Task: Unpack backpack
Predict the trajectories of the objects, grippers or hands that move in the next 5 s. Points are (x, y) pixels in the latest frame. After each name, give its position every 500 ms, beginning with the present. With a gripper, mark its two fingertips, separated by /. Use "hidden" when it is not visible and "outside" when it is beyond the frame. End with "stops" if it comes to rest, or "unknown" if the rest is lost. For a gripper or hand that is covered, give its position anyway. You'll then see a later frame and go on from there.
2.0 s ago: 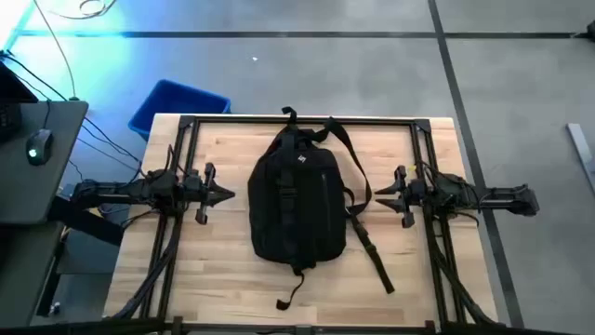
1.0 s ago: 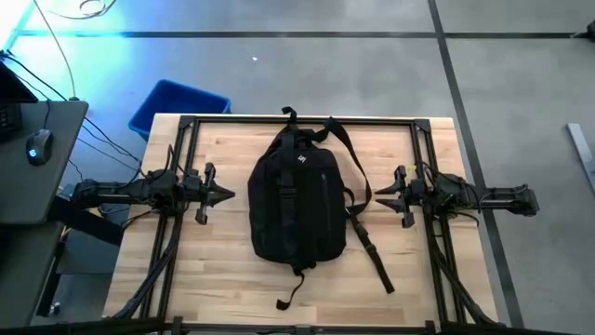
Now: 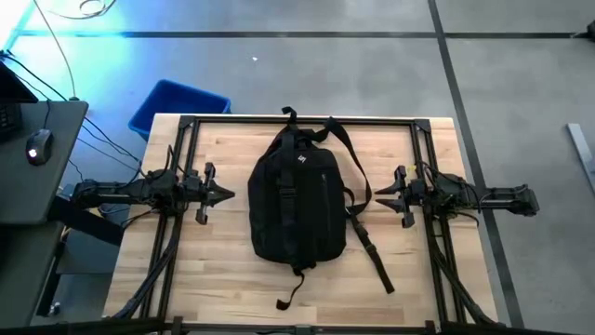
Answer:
black backpack: (297, 199) (297, 199) (297, 199) (297, 199) (297, 199) (297, 199) (297, 199) (297, 199) (297, 199) (295, 198) (282, 195)
robot's left gripper: (235, 195)/(235, 195) (235, 194)/(235, 194) (235, 192)/(235, 192) (235, 191)/(235, 191) (235, 188)/(235, 188) (235, 188)/(235, 188) (235, 188)/(235, 188) (235, 188)/(235, 188) (235, 188)/(235, 188) (234, 185)/(234, 185) (225, 176)/(225, 176)
robot's right gripper: (375, 200)/(374, 194) (382, 204)/(380, 198) (411, 179)/(408, 172) (355, 145)/(357, 141) (304, 126)/(305, 121) (296, 137)/(297, 133) (304, 144)/(306, 137) (304, 140)/(305, 134) (302, 144)/(302, 140) (297, 133)/(297, 133) (273, 116)/(273, 116)

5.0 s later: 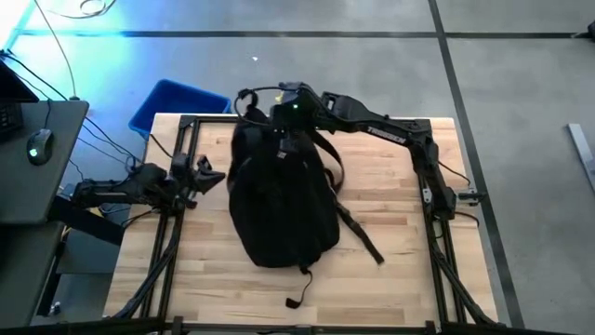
black backpack: (282, 195) (254, 184) (238, 173) (264, 188) (267, 190) (270, 192) (275, 194) (262, 189) (266, 194) (290, 209) (313, 224)
robot's left gripper: (225, 176)/(225, 176) (171, 147)/(171, 147) (150, 142)/(150, 142) (213, 159)/(213, 161) (226, 142)/(228, 153) (246, 137)/(246, 149) (241, 127)/(241, 127) (186, 72)/(186, 72) (181, 37)/(181, 37) (276, 74)/(276, 74) (314, 143)/(314, 143)
robot's right gripper: (273, 116)/(273, 116) (242, 106)/(242, 106) (252, 88)/(252, 88) (267, 126)/(267, 126) (272, 130)/(272, 130) (271, 137)/(271, 137) (294, 150)/(294, 150) (254, 130)/(254, 130) (243, 109)/(243, 109) (302, 138)/(302, 138) (362, 189)/(362, 189)

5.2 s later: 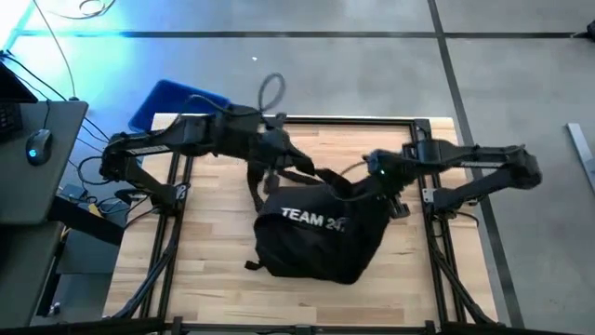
black backpack: (323, 230) (327, 229) (332, 227) (337, 226) (316, 223) (296, 218) (296, 218) (296, 218) (295, 215) (297, 209) (309, 211)
robot's left gripper: (310, 159)/(310, 159) (326, 149)/(328, 155) (313, 221)/(313, 227) (300, 238)/(300, 240) (260, 204)/(260, 204) (243, 189)/(243, 189) (256, 185)/(257, 186) (314, 201)/(313, 205) (331, 231)/(330, 235) (270, 236)/(270, 238) (301, 197)/(301, 197)
robot's right gripper: (374, 200)/(374, 200) (391, 201)/(390, 200) (389, 182)/(387, 165) (397, 195)/(391, 179) (394, 204)/(391, 191) (379, 195)/(379, 181) (381, 220)/(378, 207) (356, 237)/(359, 223) (352, 240)/(354, 232) (362, 222)/(362, 221) (357, 269)/(357, 269)

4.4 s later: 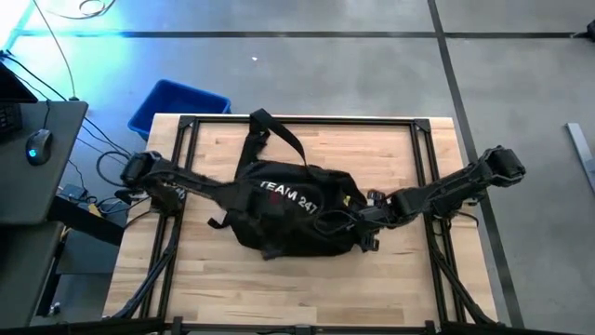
black backpack: (295, 208) (307, 211) (318, 213) (310, 205) (297, 195) stops
robot's left gripper: (277, 236)/(277, 239) (296, 205)/(296, 205) (293, 184)/(293, 184) (238, 186)/(238, 186) (219, 201)/(219, 201) (212, 233)/(212, 233) (194, 249)/(194, 249) (195, 249)/(195, 249) (202, 242)/(202, 242) (221, 224)/(223, 229) (231, 214)/(240, 224)
robot's right gripper: (360, 224)/(360, 223) (364, 257)/(364, 257) (302, 279)/(302, 279) (257, 225)/(257, 225) (249, 226)/(250, 223) (259, 234)/(254, 219) (240, 232)/(241, 216) (227, 228)/(230, 214) (233, 222)/(233, 222) (234, 205)/(234, 205) (236, 203)/(236, 203)

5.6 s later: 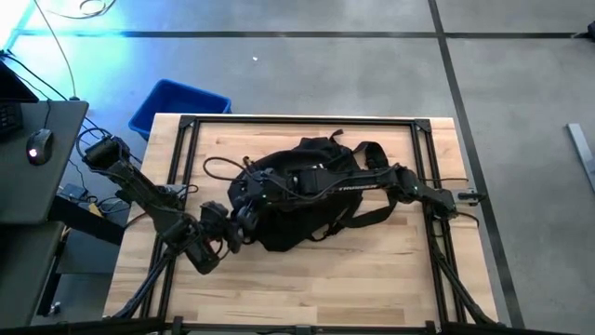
black backpack: (298, 193) (298, 193) (298, 193) (298, 193) (298, 193) (294, 196) (282, 202) (278, 204) stops
robot's left gripper: (243, 221)/(243, 222) (229, 237)/(229, 237) (233, 226)/(235, 231) (238, 201)/(248, 214) (247, 203)/(253, 210) (240, 223)/(241, 223) (219, 230)/(219, 230) (220, 234)/(220, 234) (223, 239)/(223, 239) stops
robot's right gripper: (241, 199)/(241, 199) (259, 192)/(259, 192) (247, 196)/(247, 196) (244, 197)/(244, 197) (242, 198)/(242, 198) (247, 199)/(247, 199) (271, 191)/(271, 191) (227, 213)/(228, 212) (232, 223)/(233, 211) (235, 230)/(234, 224) (253, 235)/(253, 235)

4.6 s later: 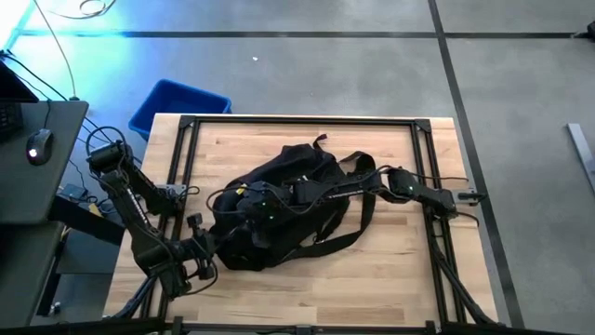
black backpack: (277, 207) (278, 207) (273, 211) (270, 213) (279, 215) (292, 223) (290, 229) (290, 229) (291, 230) (296, 234) (293, 234)
robot's left gripper: (226, 239)/(226, 240) (223, 241)/(223, 241) (214, 247)/(214, 247) (205, 243)/(205, 243) (211, 236)/(211, 236) (218, 232)/(219, 234) (231, 244)/(233, 248) (280, 224)/(283, 230) (279, 201)/(283, 206) (273, 177)/(277, 181) (273, 179)/(275, 184)
robot's right gripper: (235, 231)/(235, 228) (255, 233)/(255, 232) (267, 224)/(267, 224) (315, 187)/(315, 187) (356, 170)/(356, 170) (377, 194)/(377, 194) (355, 196)/(357, 187) (325, 224)/(322, 214) (329, 232)/(329, 231) (347, 262)/(346, 262) (342, 256)/(342, 256)

